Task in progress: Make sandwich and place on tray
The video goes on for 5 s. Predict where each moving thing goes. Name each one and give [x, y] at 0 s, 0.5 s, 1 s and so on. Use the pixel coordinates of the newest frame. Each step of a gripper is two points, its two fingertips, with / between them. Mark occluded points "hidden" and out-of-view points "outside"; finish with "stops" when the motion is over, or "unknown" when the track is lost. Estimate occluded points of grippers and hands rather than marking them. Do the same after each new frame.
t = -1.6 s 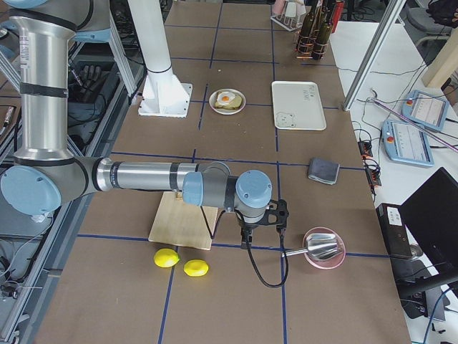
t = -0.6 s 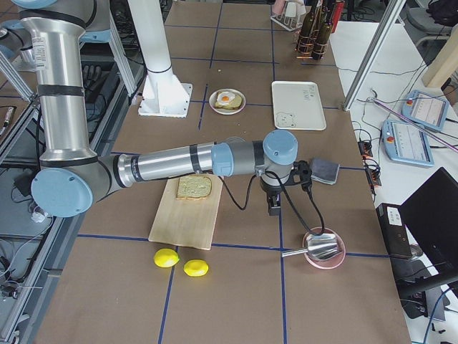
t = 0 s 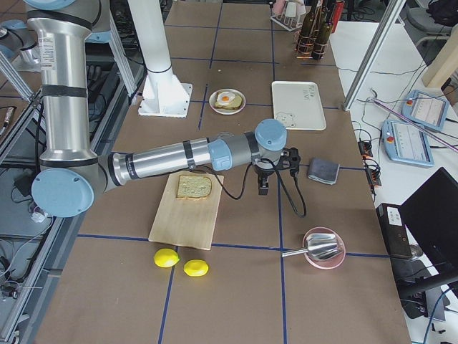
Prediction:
robot's left gripper: [273, 3]/[270, 8] [271, 14]/[269, 18] stops
robot's right gripper: [260, 167]/[260, 190] [237, 170]/[235, 192] [216, 178]/[213, 198] [200, 180]/[197, 199] [195, 185]/[192, 203] [193, 188]/[191, 202] [192, 193]/[190, 201] [191, 195]/[189, 203] [190, 196]/[189, 203] [191, 197]/[190, 199] [194, 189]/[194, 191]

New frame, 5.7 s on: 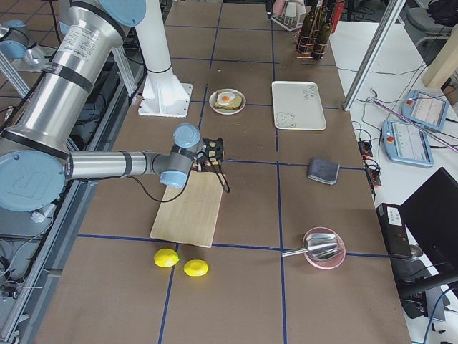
bread slice: [205, 157] [217, 131] [228, 104] [230, 97] stops
robot's left gripper: [270, 14]/[268, 18] [270, 14]/[268, 18] [270, 14]/[268, 18] [270, 14]/[268, 18] [270, 14]/[268, 18] [270, 14]/[268, 18] [270, 14]/[269, 18] [264, 28]/[264, 32] [251, 51]/[252, 56] [238, 67]/[239, 73] [230, 79]/[231, 85]
robot's right gripper: [205, 161]/[205, 163] [224, 129]/[224, 131] [229, 98]/[229, 99] [226, 96]/[226, 97] [227, 99]/[227, 100] [228, 100]/[227, 101] [233, 91]/[232, 105] [246, 94]/[242, 108] [258, 112]/[258, 125] [264, 129]/[267, 144] [264, 139]/[268, 155]

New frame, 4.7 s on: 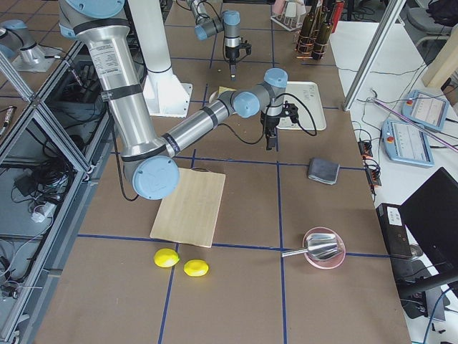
bread slice: [230, 95] [230, 95] [230, 95] [230, 95] [230, 96] [230, 96] [236, 92] [246, 85] [261, 81] [287, 84] [299, 88]
white plate with egg toast: [228, 102] [228, 102] [228, 102] [228, 102] [228, 102] [228, 102] [233, 98] [243, 91] [258, 87] [285, 90] [298, 94]
robot's left gripper: [232, 73]/[233, 79] [229, 82]/[230, 87] [227, 87]/[227, 90] [226, 89]/[226, 91] [226, 90]/[226, 91] [226, 90]/[226, 91] [227, 90]/[227, 91] [235, 82]/[235, 82] [250, 77]/[250, 77] [272, 83]/[273, 83] [286, 87]/[286, 87]
robot's right gripper: [264, 134]/[268, 149] [264, 141]/[268, 157] [264, 141]/[269, 158] [264, 141]/[269, 158] [265, 142]/[269, 158] [264, 143]/[268, 159] [264, 143]/[268, 159] [263, 149]/[268, 166] [258, 174]/[264, 192] [254, 191]/[258, 213] [259, 195]/[262, 217]

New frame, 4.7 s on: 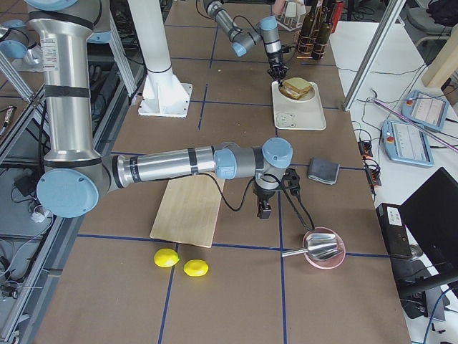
bread slice: [298, 85] [300, 90] [303, 95] stops
white plate with egg toast: [296, 91] [298, 96] [301, 101] stops
robot's left gripper: [280, 85]/[281, 85] [287, 89]/[287, 89] [284, 92]/[286, 92] [274, 83]/[283, 83] [270, 63]/[275, 66] [275, 41]/[275, 49] [281, 21]/[278, 29] [279, 7]/[276, 14] [274, 3]/[273, 10] outside outside
robot's right gripper: [256, 193]/[260, 215] [260, 196]/[263, 219] [259, 198]/[262, 222] [259, 199]/[261, 223] [260, 208]/[261, 233] [257, 215]/[259, 241] [259, 212]/[259, 237] stops

